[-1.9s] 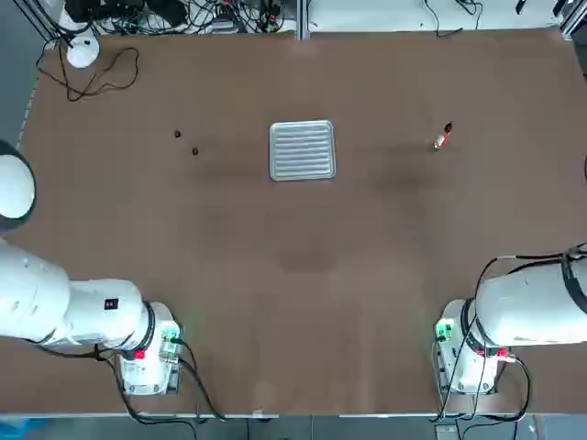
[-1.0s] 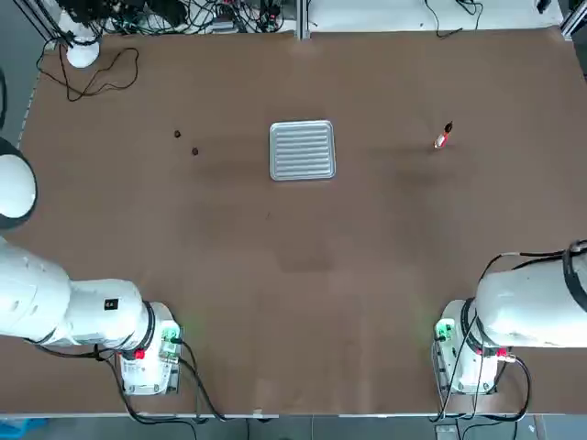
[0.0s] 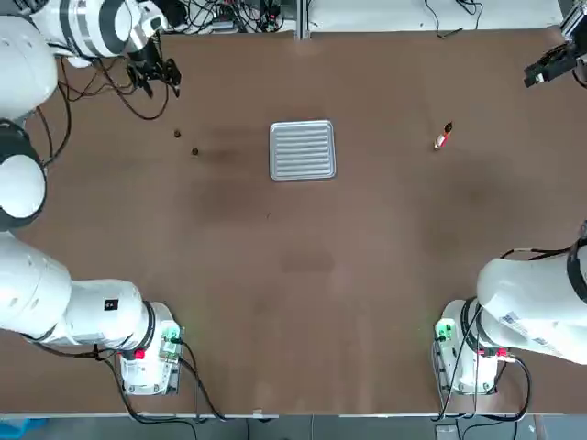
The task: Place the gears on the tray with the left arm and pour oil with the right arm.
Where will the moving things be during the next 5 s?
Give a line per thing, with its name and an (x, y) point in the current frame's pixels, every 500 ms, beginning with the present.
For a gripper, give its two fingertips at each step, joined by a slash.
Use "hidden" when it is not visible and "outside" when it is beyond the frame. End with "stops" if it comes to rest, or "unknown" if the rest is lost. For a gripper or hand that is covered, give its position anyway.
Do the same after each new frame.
oil bottle with red label: (443, 137) (443, 137) (443, 137) (443, 137) (443, 137) (443, 137) (443, 137) (443, 137) (444, 132) (447, 120) (449, 111)
left gripper: (150, 96)/(177, 95) (161, 112)/(187, 109) (173, 127)/(197, 124) (178, 137)/(201, 134) (179, 143)/(200, 141) (179, 150)/(199, 149) (181, 153)/(200, 153) (183, 153)/(202, 153) (186, 154)/(202, 153) (190, 153)/(199, 152) (192, 152)/(197, 151)
right gripper: (526, 71)/(526, 85) (500, 89)/(500, 109) (474, 107)/(474, 132) (459, 116)/(460, 141) (452, 119)/(452, 142) (445, 123)/(445, 142) (442, 125)/(441, 140) (442, 127)/(441, 138) (443, 123)/(442, 131) (446, 111)/(446, 119) (449, 101)/(448, 108)

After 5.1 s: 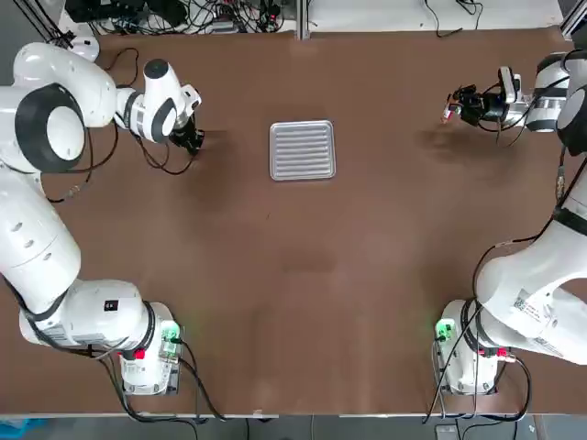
small black gear: (195, 150) (230, 137) (269, 132) (291, 145) (297, 152) (294, 157) stops
oil bottle with red label: (449, 110) (450, 96) (442, 93) (430, 96) (404, 107) (385, 122) (374, 124) (367, 127) (358, 136) (355, 134) (354, 129)
left gripper: (192, 152)/(197, 150) (227, 139)/(233, 137) (266, 134)/(271, 132) (288, 147)/(294, 145) (294, 153)/(300, 151) (288, 154)/(302, 152) (276, 140)/(299, 134) (247, 111)/(272, 107) (205, 105)/(228, 105) (180, 111)/(201, 113) (170, 119)/(191, 122)
right gripper: (449, 99)/(449, 107) (450, 86)/(450, 93) (439, 83)/(440, 91) (427, 86)/(428, 92) (401, 97)/(403, 102) (382, 111)/(384, 117) (372, 114)/(373, 119) (365, 116)/(366, 121) (354, 125)/(356, 130) (351, 123)/(353, 127) (349, 119)/(351, 122)

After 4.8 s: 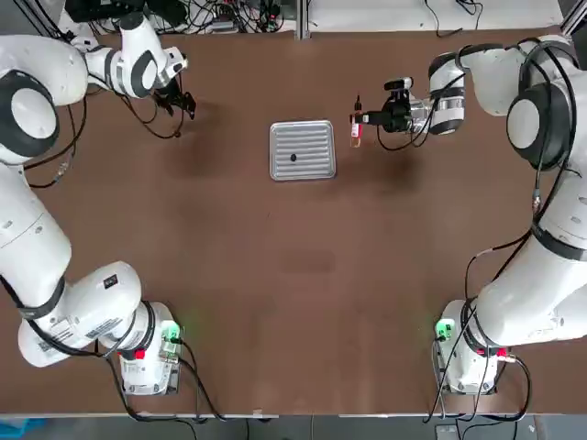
small black gear: (177, 134) (177, 134) (177, 134) (177, 134) (177, 134) (178, 134) (189, 128) (232, 124) (272, 134) (285, 150) (283, 155)
oil bottle with red label: (356, 127) (351, 131) (348, 132) (346, 134) stops
left gripper: (172, 115)/(193, 118) (168, 125)/(188, 127) (166, 131)/(185, 134) (166, 135)/(183, 138) (169, 136)/(182, 138) (173, 135)/(181, 137) (187, 129)/(192, 130) (229, 125)/(235, 125) (270, 135)/(276, 134) (281, 149)/(291, 149) (278, 151)/(296, 150)
right gripper: (351, 116)/(353, 120) (346, 122)/(348, 125) (343, 123)/(345, 126) (341, 125)/(343, 127) stops

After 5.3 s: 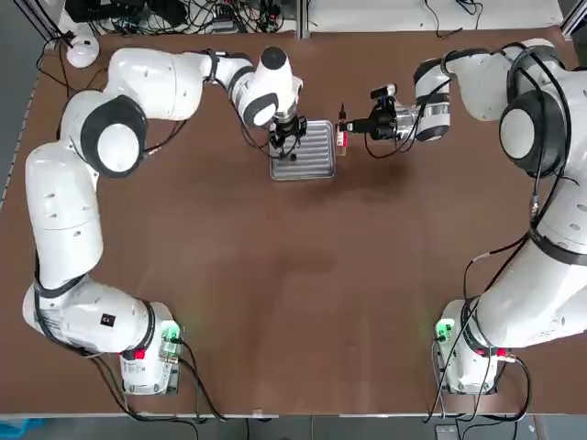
oil bottle with red label: (341, 134) (323, 138) (305, 143) (297, 147) (292, 153) (291, 155) (288, 161) (288, 162) (289, 163) (290, 165) (301, 138)
left gripper: (277, 149)/(299, 145) (250, 116)/(274, 112) (224, 82)/(249, 79) (203, 60)/(227, 58) (178, 46)/(203, 46) (145, 34)/(170, 35) (112, 31)/(138, 31) (97, 29)/(125, 29) stops
right gripper: (337, 126)/(338, 128) (320, 129)/(321, 133) (302, 132)/(303, 137) (294, 135)/(296, 143) (289, 141)/(293, 150) (287, 144)/(292, 154) (284, 151)/(290, 160) (284, 151)/(290, 160) (285, 152)/(291, 162) (286, 154)/(291, 163) (298, 126)/(303, 136)

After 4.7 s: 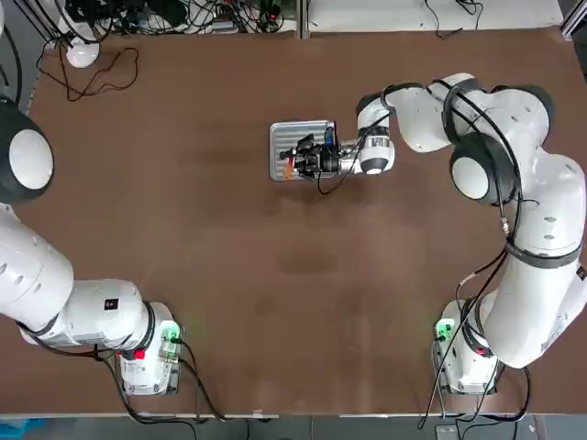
oil bottle with red label: (290, 165) (308, 120) (343, 102) (387, 105) (424, 110) (438, 118) (444, 125) (450, 127) (447, 131) (444, 135) (443, 137)
right gripper: (286, 154)/(292, 164) (305, 108)/(310, 117) (340, 89)/(344, 98) (384, 94)/(386, 100) (421, 101)/(422, 105) (434, 110)/(435, 117) (441, 116)/(442, 125) (447, 119)/(448, 128) (444, 122)/(445, 132) (441, 124)/(442, 136) (440, 123)/(443, 138)

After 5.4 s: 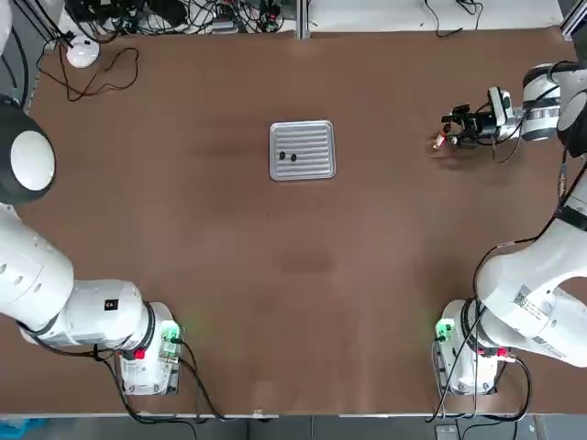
right gripper: (442, 119)/(445, 138) (450, 118)/(451, 138) (470, 114)/(474, 133) (493, 84)/(501, 100) (499, 52)/(505, 64) (505, 20)/(509, 27) (502, 9)/(516, 10) (493, 12)/(524, 5) outside (513, 10)/(548, 11) (519, 7)/(554, 9)

